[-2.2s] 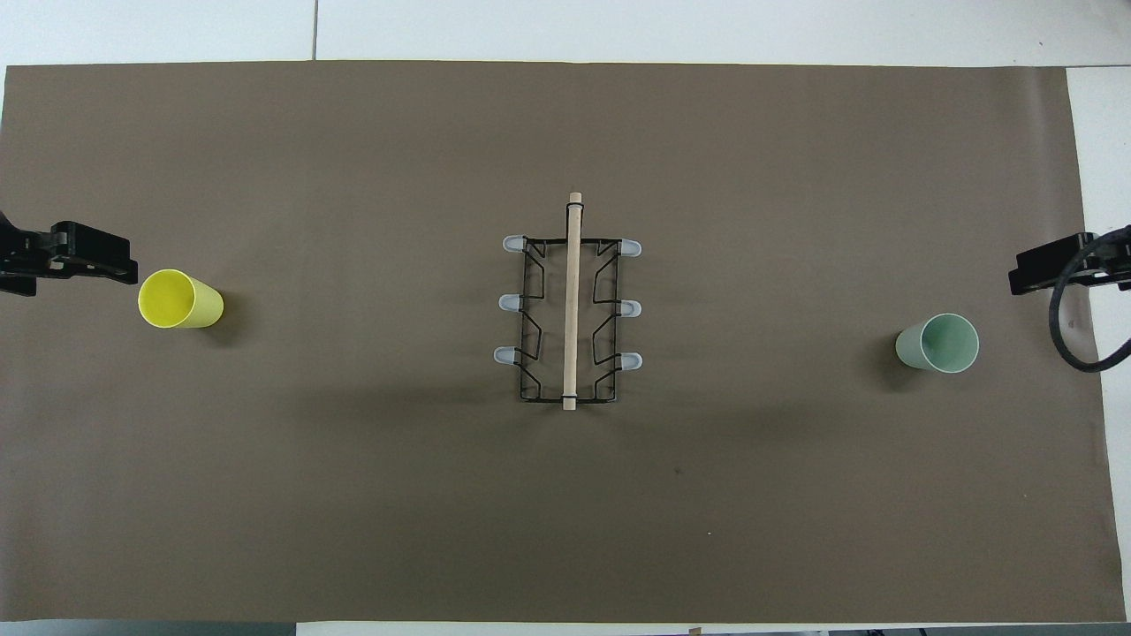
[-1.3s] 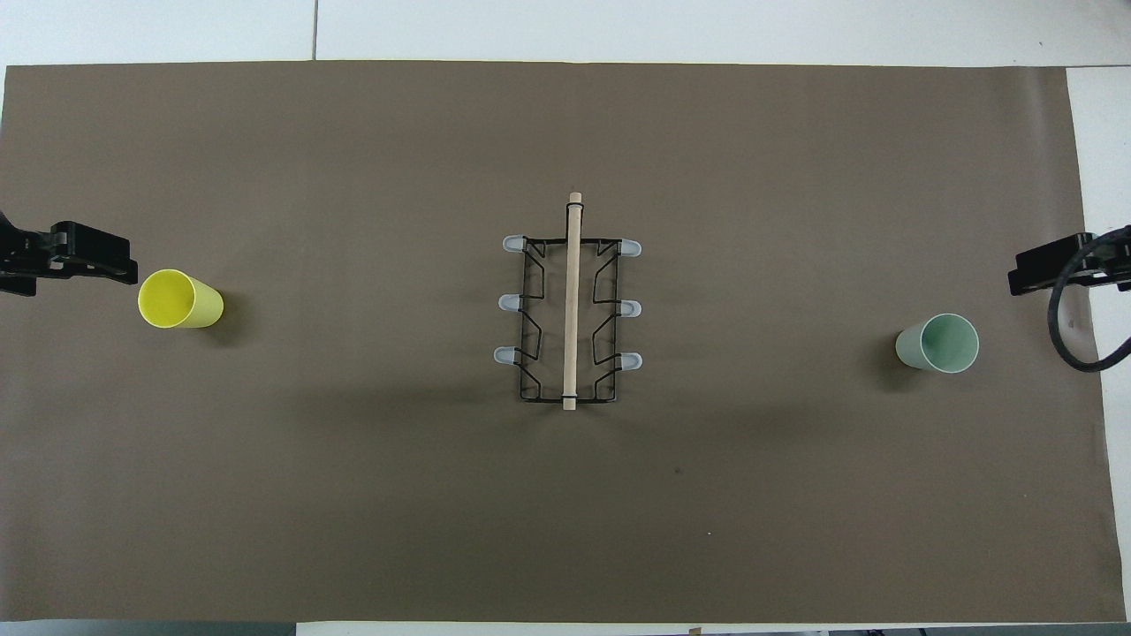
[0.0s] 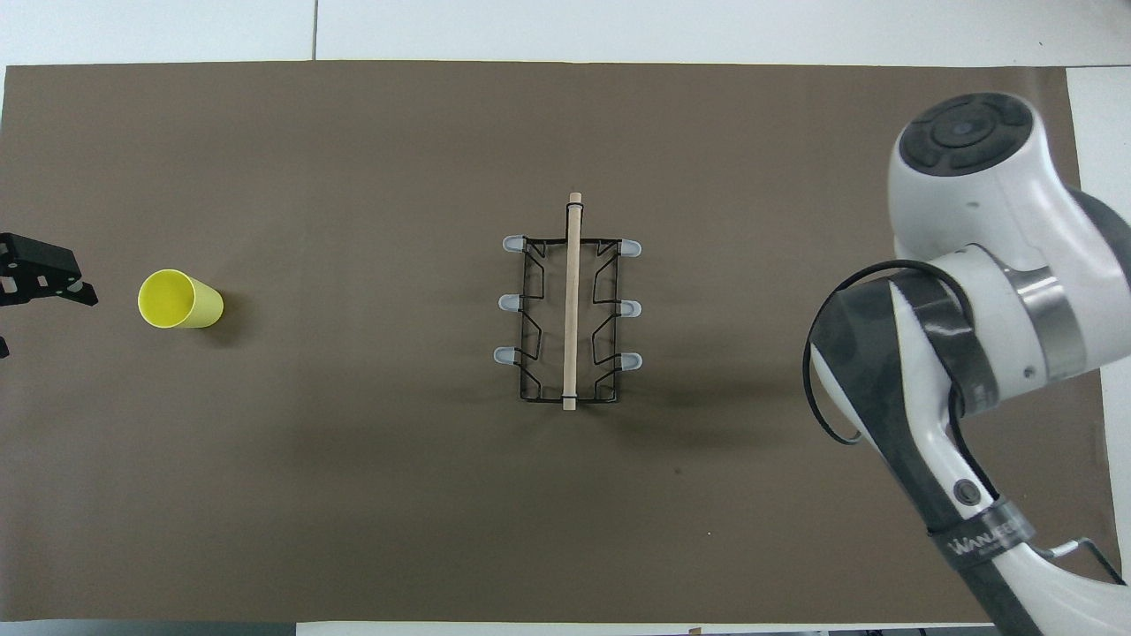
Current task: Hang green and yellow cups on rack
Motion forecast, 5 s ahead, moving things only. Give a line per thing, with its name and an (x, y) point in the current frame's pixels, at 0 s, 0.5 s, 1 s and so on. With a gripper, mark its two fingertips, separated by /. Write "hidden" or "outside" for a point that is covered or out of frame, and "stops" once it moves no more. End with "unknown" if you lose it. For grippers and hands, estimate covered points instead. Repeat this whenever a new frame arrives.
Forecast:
yellow cup: (178, 299) (178, 299) (178, 299) (178, 299) (184, 295) (193, 270) (242, 249) (353, 274) hidden (437, 334) (472, 339)
green cup: hidden hidden (938, 343) (938, 343) (938, 343) (938, 343) (938, 343) (939, 343) (948, 341) (977, 328) (1020, 302)
robot's left gripper: (84, 295)/outside (83, 283)/(46, 352) (113, 275)/(112, 341) (136, 281)/(158, 336) (188, 270)/(213, 321) (204, 256)/(221, 292) (248, 229)/(255, 275) (362, 253)/(351, 298) (411, 302)/(392, 347) (423, 309)/(401, 354) (461, 305)/(437, 347)
robot's right gripper: (992, 312)/(928, 369) (952, 303)/(918, 372) (871, 292)/(882, 362) (890, 309)/(906, 374) (879, 307)/(895, 369) (888, 313)/(905, 373) (910, 310)/(929, 370) (924, 311)/(945, 371) (933, 317)/(950, 362) (956, 300)/(968, 344) (1027, 273)/(1022, 322)

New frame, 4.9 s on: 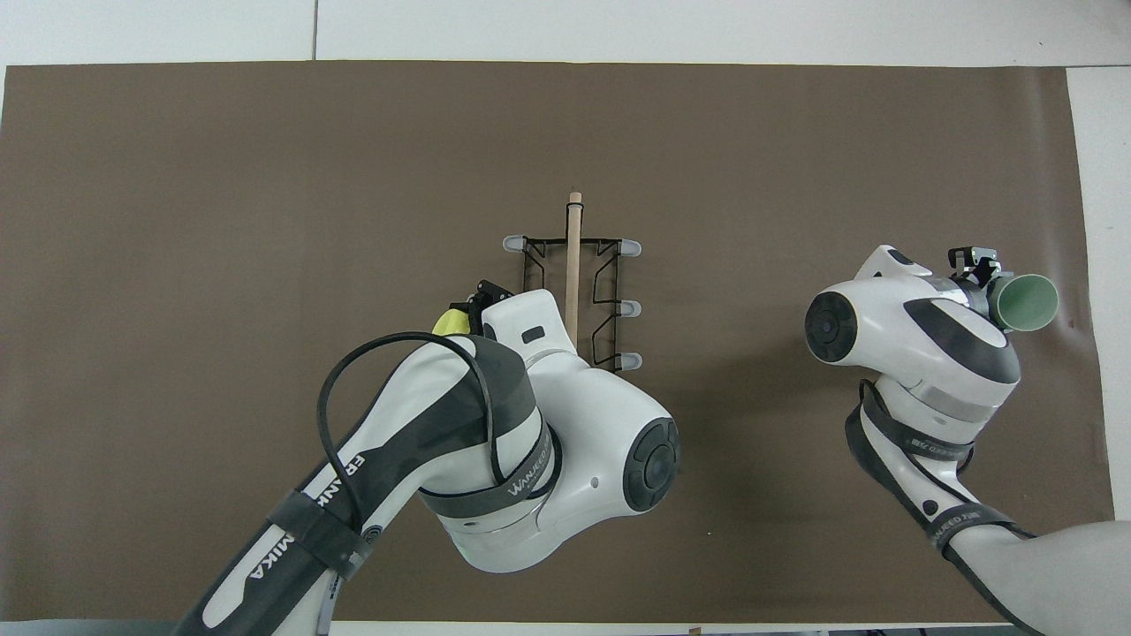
yellow cup: (461, 336) (502, 348) hidden (509, 353) stops
green cup: (1020, 302) hidden (1002, 283) (911, 297) (789, 322) (700, 314) (652, 328) (642, 327) (624, 336) (618, 359) (618, 372)
robot's left gripper: (453, 304)/(429, 347) (479, 306)/(447, 359) (477, 309)/(427, 367) (367, 273)/(294, 310) (260, 259)/(180, 284) (180, 248)/(92, 270) (113, 271)/(17, 286) (111, 286)/(15, 296) (106, 283)/(8, 293) (100, 278)/outside (103, 275)/(3, 283)
robot's right gripper: (1008, 274)/(1011, 322) (1068, 273)/(1051, 322) (1029, 272)/(995, 313) (923, 289)/(888, 330) (787, 299)/(763, 337) (687, 286)/(671, 324) (636, 305)/(620, 348) (630, 296)/(612, 341) (609, 307)/(592, 351) (605, 335)/(588, 380) (608, 349)/(592, 392)

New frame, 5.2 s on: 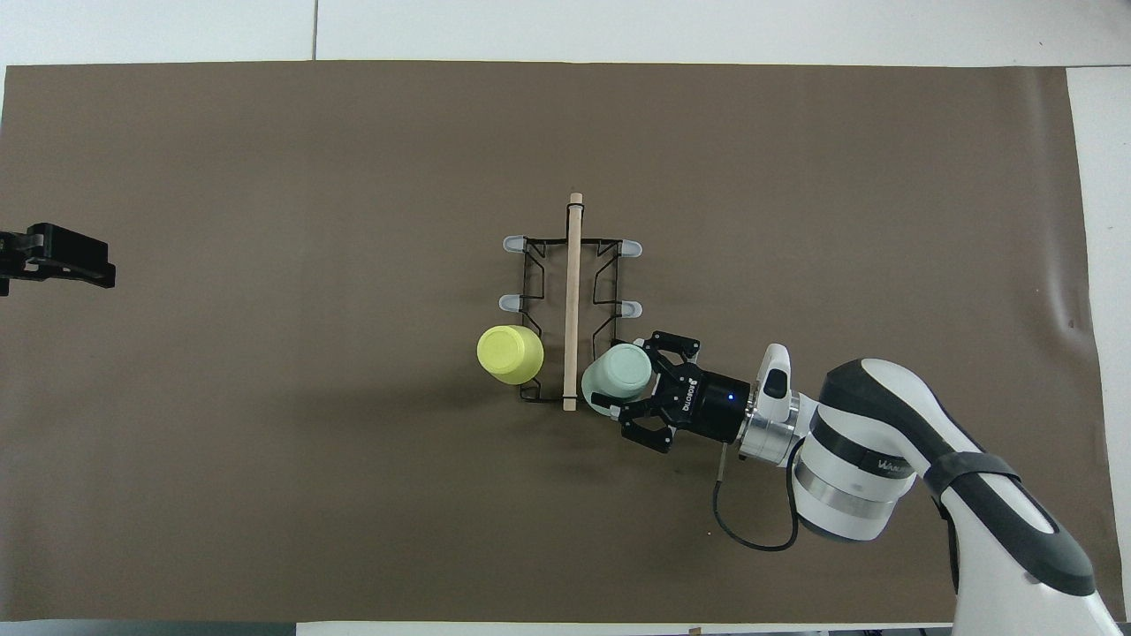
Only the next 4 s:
robot's right gripper: (611, 348)/(594, 395) (659, 321)/(639, 382) (835, 284)/(825, 341) (952, 250)/(922, 292) (1027, 268)/(952, 296) (1079, 279)/(984, 292) (1096, 282)/(1000, 289) (1107, 274)/(1009, 279) (1113, 277)/(1014, 280)

